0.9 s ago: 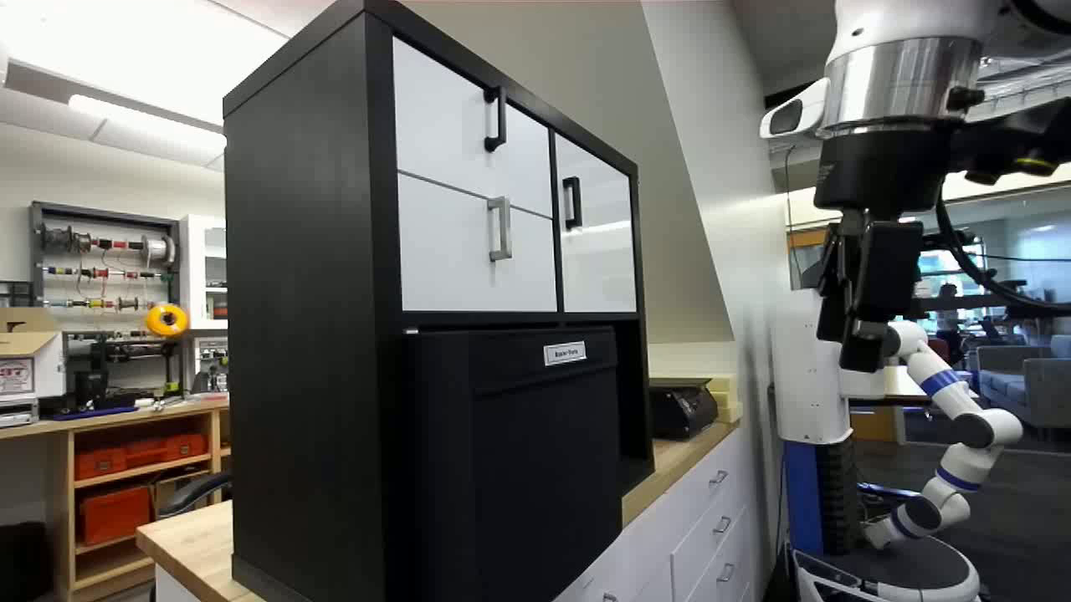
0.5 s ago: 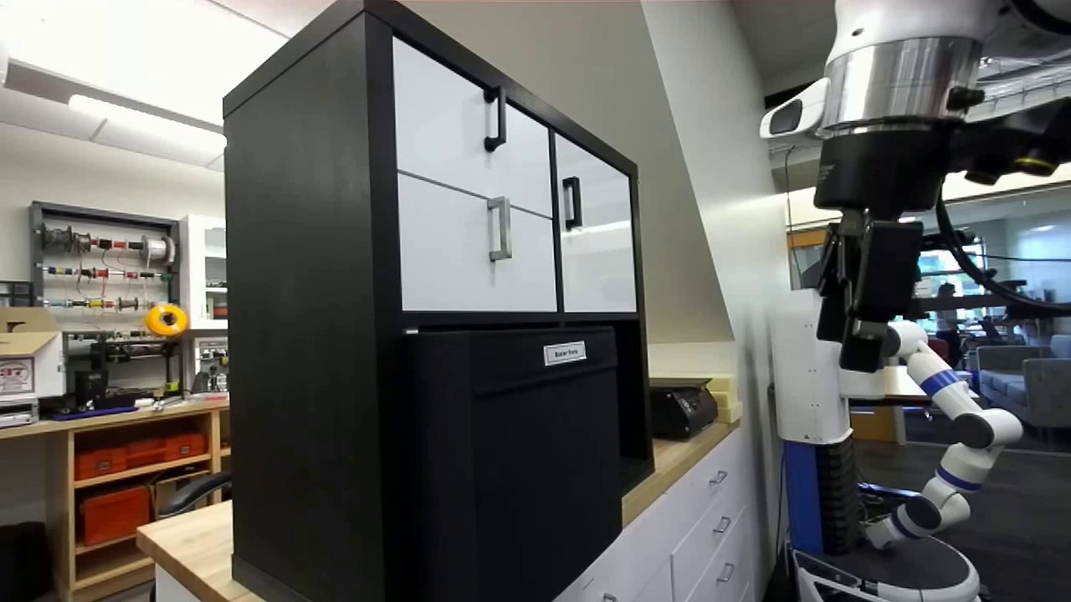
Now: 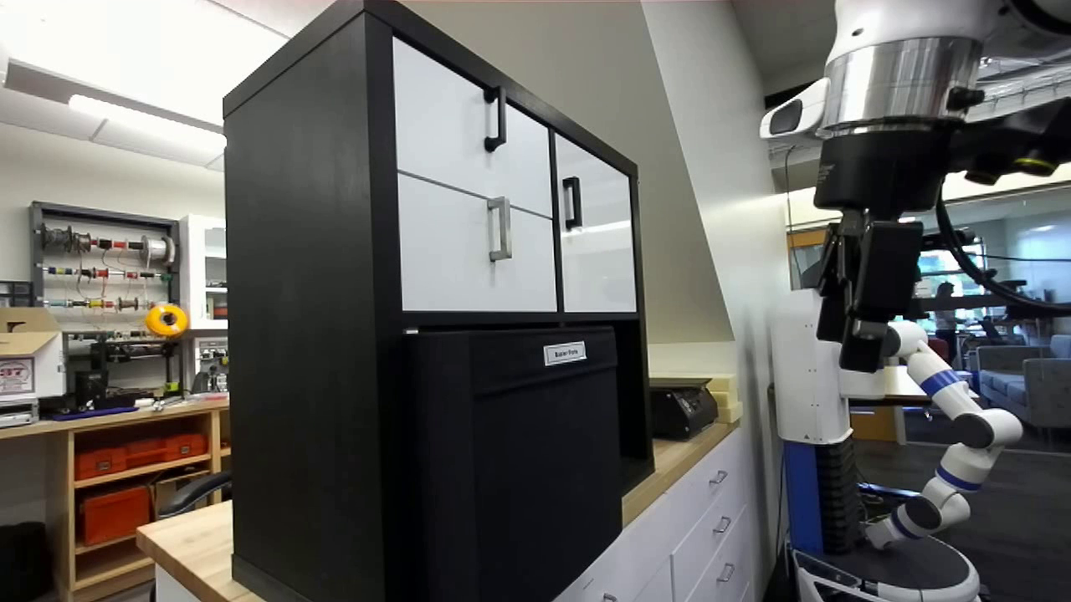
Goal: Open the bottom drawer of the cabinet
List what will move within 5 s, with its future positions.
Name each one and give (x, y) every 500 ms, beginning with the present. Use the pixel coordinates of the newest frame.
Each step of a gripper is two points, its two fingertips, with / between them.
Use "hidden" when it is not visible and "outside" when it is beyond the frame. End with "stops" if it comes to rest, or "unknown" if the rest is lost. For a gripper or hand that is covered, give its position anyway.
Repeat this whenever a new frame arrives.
gripper: (828, 339)/(853, 367) (824, 337)/(847, 363) (786, 315)/(795, 332) (715, 271)/(704, 278) (643, 251)/(620, 252) (607, 247)/(579, 247) (607, 247)/(579, 247) (606, 238)/(577, 238) (588, 232)/(557, 230) (563, 231)/(530, 229) (549, 231)/(516, 227)

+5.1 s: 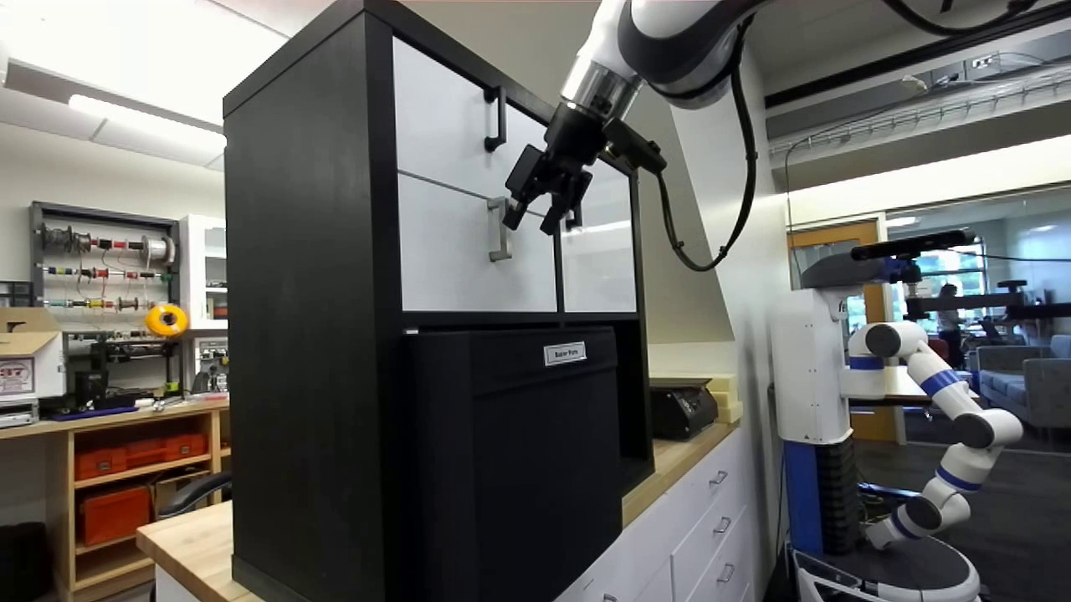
white drawer with silver handle: (474, 251) (474, 251) (474, 251) (474, 251) (476, 249) (487, 245) (509, 239) (522, 235) (535, 231) stops
gripper: (544, 232)/(511, 228) (528, 237)/(497, 233) (509, 241)/(494, 239) (502, 242)/(497, 241) (506, 241)/(500, 240) (524, 236)/(518, 235) (559, 230)/(553, 229) (598, 247)/(593, 246) (645, 270)/(643, 270) (674, 282)/(669, 282) (725, 282)/(717, 280)

